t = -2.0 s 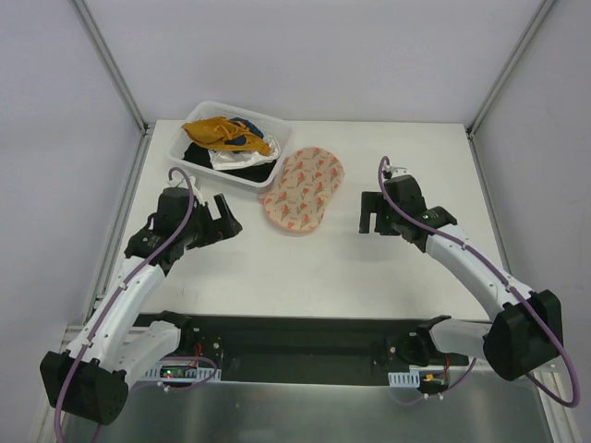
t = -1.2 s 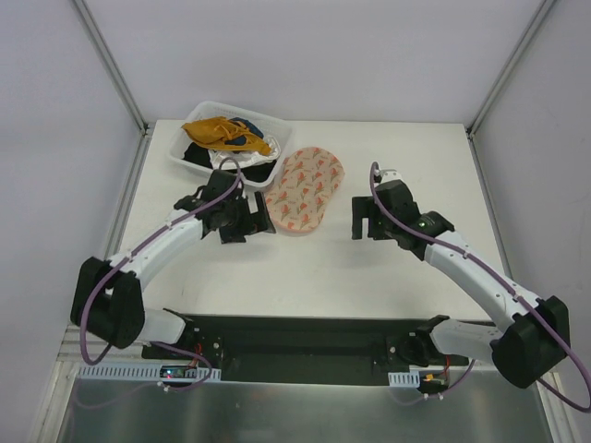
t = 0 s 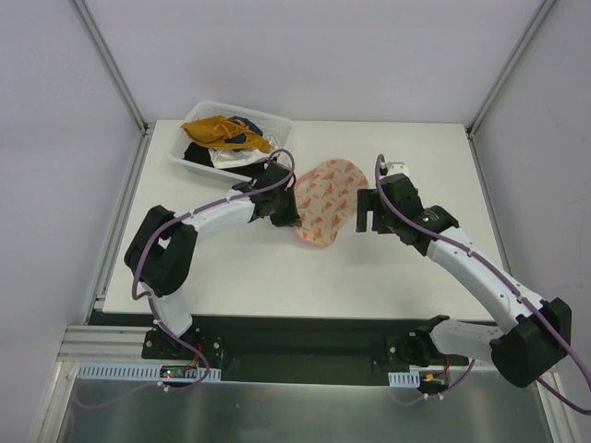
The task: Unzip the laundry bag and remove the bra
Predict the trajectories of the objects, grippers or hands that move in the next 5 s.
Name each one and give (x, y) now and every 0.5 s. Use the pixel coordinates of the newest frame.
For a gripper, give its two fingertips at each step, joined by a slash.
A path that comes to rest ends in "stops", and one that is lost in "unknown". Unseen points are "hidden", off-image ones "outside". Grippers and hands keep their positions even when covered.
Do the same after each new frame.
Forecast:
pink floral laundry bag: (329, 200) (339, 238) (340, 239) (337, 241) (318, 239) (317, 239) (312, 237) (298, 241) (279, 251) stops
robot's left gripper: (300, 224)/(301, 224) (293, 256)/(323, 255) (304, 205)/(329, 206) (315, 238)/(316, 238) (284, 225)/(314, 232) (336, 210)/(363, 225) (341, 230)/(354, 238) (319, 248)/(320, 249) (315, 238)/(333, 261) (311, 238)/(323, 254) (318, 237)/(319, 238)
robot's right gripper: (361, 220)/(394, 220) (378, 219)/(411, 222) (384, 220)/(418, 225) (387, 227)/(421, 232) (376, 231)/(405, 240) (408, 223)/(435, 239) (413, 230)/(440, 247) (414, 229)/(441, 246) (410, 230)/(436, 246) (407, 230)/(434, 246) (395, 224)/(421, 238)

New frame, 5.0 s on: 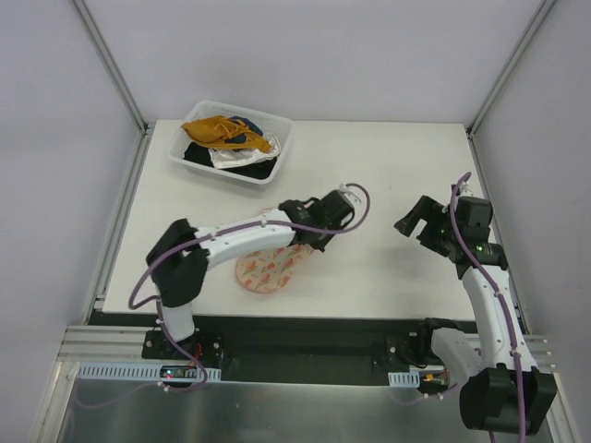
pink floral laundry bag: (277, 252) (301, 253) (306, 254) (305, 256) (308, 256) (312, 254) (318, 252) (345, 245) (357, 241) (352, 242) (341, 248)
robot's left gripper: (318, 238)/(319, 239) (329, 226)/(329, 226) (330, 231)/(331, 231) (330, 233)/(331, 234) (331, 233)/(331, 233) (334, 233)/(335, 233) (335, 226)/(336, 227) (339, 191)/(360, 213) (345, 203)/(365, 217) (349, 273)/(372, 287) (305, 224)/(329, 239)
robot's right gripper: (396, 225)/(421, 238) (356, 228)/(379, 224) (344, 226)/(356, 222) (342, 227)/(350, 224) (345, 224)/(345, 224) (355, 225)/(355, 225) (359, 205)/(359, 205) (374, 187)/(374, 187) (389, 204)/(396, 205) (413, 220)/(435, 234) (413, 220)/(434, 235)

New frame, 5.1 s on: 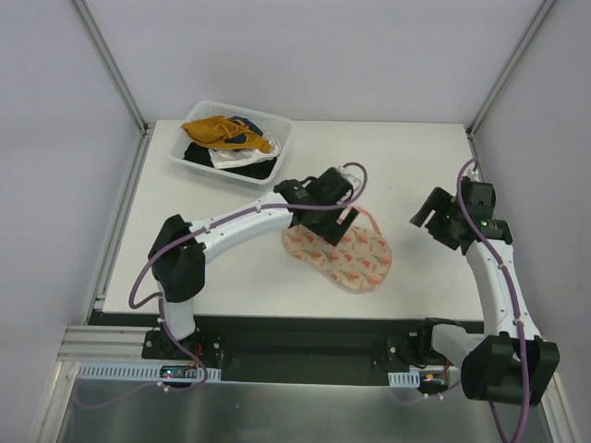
pink floral laundry bag: (340, 249) (338, 244) (338, 244) (336, 242) (329, 230) (329, 220) (326, 224) (325, 224) (328, 225) (326, 227) (319, 237)
dark red bra: hidden hidden hidden hidden hidden (332, 221) (329, 225) (328, 225) (330, 225) (329, 228) (323, 238)
robot's left gripper: (314, 224)/(337, 241) (330, 268)/(339, 298) (358, 269)/(367, 300) (358, 270)/(367, 297) (350, 251)/(350, 252) (348, 219)/(349, 220) (348, 224)/(348, 225) (349, 223)/(350, 224) (350, 224)/(350, 224) (352, 224)/(353, 224) (352, 234)/(353, 234)
robot's right gripper: (413, 220)/(435, 235) (413, 221)/(435, 235) (411, 220)/(432, 235) (412, 221)/(433, 236) (408, 221)/(428, 234) (377, 219)/(395, 227) (361, 219)/(373, 226) (357, 225)/(363, 228) (362, 229)/(362, 229) (370, 226)/(370, 226) (390, 205)/(390, 205)

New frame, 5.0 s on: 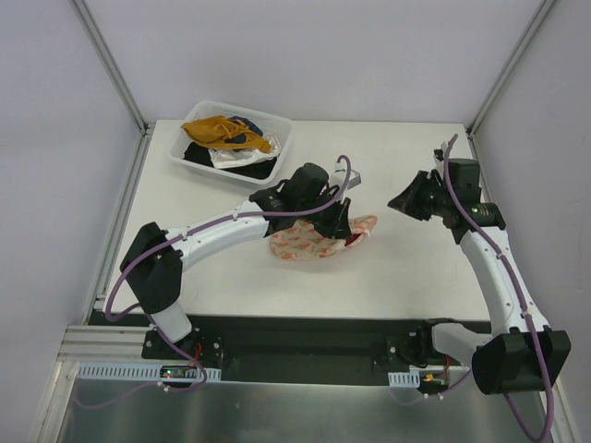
robot's right gripper: (390, 204)/(390, 204) (380, 218)/(392, 218) (362, 241)/(371, 240) (364, 231)/(368, 232) (364, 237)/(367, 238) (365, 238)/(367, 238) (368, 239)/(368, 239) (365, 239)/(370, 240) (365, 241)/(365, 241) (366, 239)/(374, 240) (359, 242)/(367, 243)

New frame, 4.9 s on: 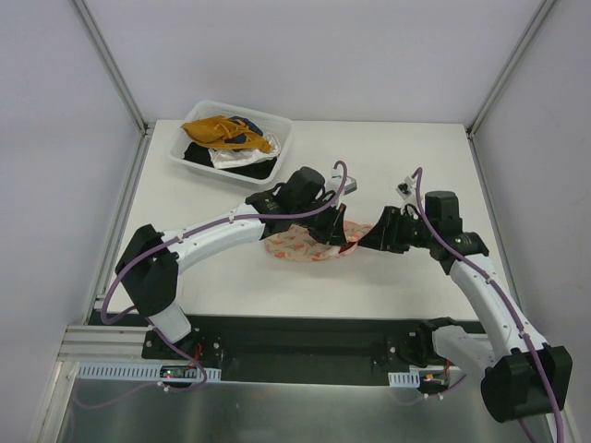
pink floral laundry bag: (315, 241) (315, 241) (314, 241) (313, 242) (317, 243) (314, 245) (328, 242) (353, 235) (351, 235) (347, 240) (343, 238)
robot's left gripper: (347, 243)/(347, 243) (347, 243)/(347, 243) (347, 243)/(347, 243) (346, 242)/(347, 242) (351, 242)/(351, 242) (346, 247)/(347, 248) (350, 234)/(351, 235) (372, 191)/(372, 192) (327, 224)/(336, 258) (350, 241)/(367, 272) (352, 261)/(368, 292)
robot's right gripper: (359, 242)/(368, 243) (358, 240)/(364, 241) (360, 240)/(362, 241) (363, 243)/(363, 243) (373, 238)/(373, 238) (377, 230)/(377, 230) (380, 224)/(380, 224) (413, 236)/(413, 236) (420, 242)/(420, 242) (415, 244)/(422, 248) (413, 245)/(427, 250)

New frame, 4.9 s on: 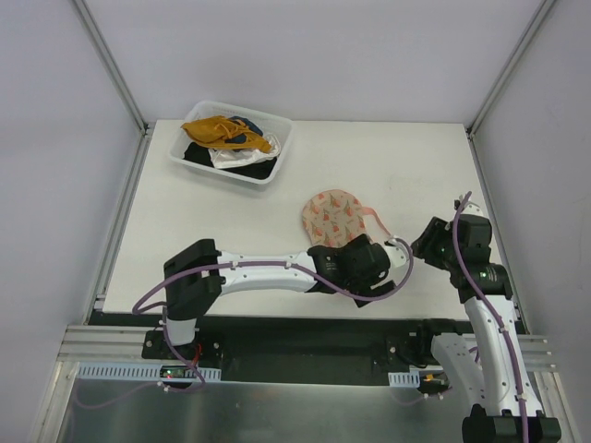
pink floral laundry bag: (344, 238) (343, 234) (328, 222) (331, 231) stops
robot's left gripper: (352, 260)/(369, 292) (353, 277)/(355, 280) (334, 257)/(335, 257) (339, 259)/(339, 260) (338, 259)/(338, 260) (338, 258)/(338, 258) (338, 256)/(339, 257) (339, 258)/(340, 258) (340, 259)/(340, 260) (337, 256)/(337, 257) (329, 261)/(329, 262)
robot's right gripper: (413, 245)/(427, 250) (413, 245)/(427, 251) (382, 258)/(393, 260) (355, 256)/(364, 258) (349, 254)/(357, 256) (345, 260)/(352, 260) (346, 262)/(352, 262) (347, 262)/(350, 262) (349, 260)/(349, 260) (362, 253)/(362, 253) (363, 242)/(363, 242)

